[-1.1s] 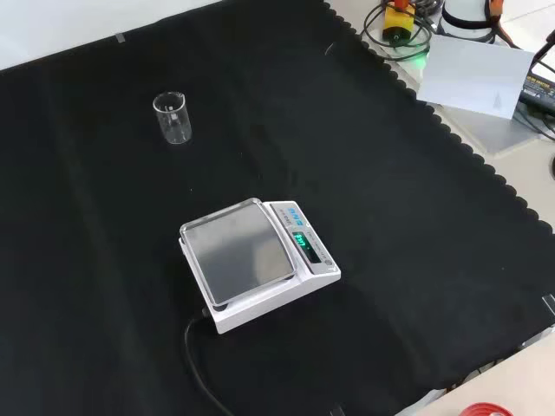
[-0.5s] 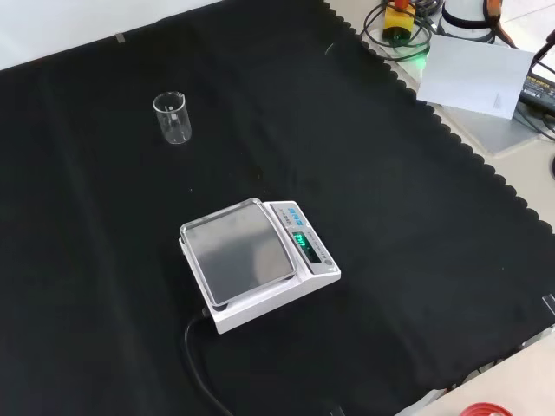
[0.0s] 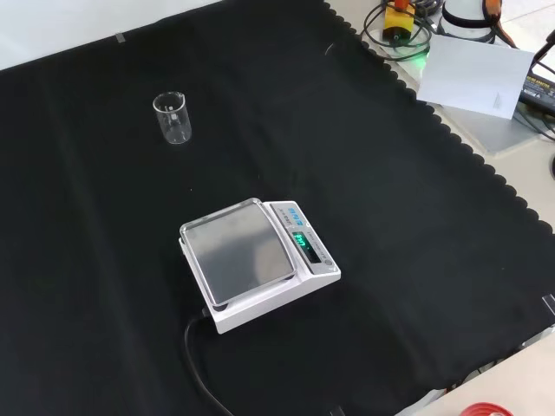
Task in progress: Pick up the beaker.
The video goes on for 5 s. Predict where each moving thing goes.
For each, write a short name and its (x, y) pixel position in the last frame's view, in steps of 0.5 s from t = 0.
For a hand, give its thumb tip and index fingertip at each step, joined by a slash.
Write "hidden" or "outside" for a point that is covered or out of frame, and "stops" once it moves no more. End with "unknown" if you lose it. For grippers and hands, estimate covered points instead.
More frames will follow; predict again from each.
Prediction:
clear glass beaker: (173, 118) (173, 118) (173, 118) (173, 118) (173, 118) (173, 118) (173, 118) (173, 118) (173, 118) (172, 113) (172, 106)
white robot hand: outside outside outside (240, 45)/(173, 11) (221, 82)/(156, 50) (201, 102)/(137, 69) (186, 121)/(124, 92) (186, 136)/(123, 111) (186, 140)/(145, 122) (183, 135)/(151, 118) (178, 129)/(152, 111)

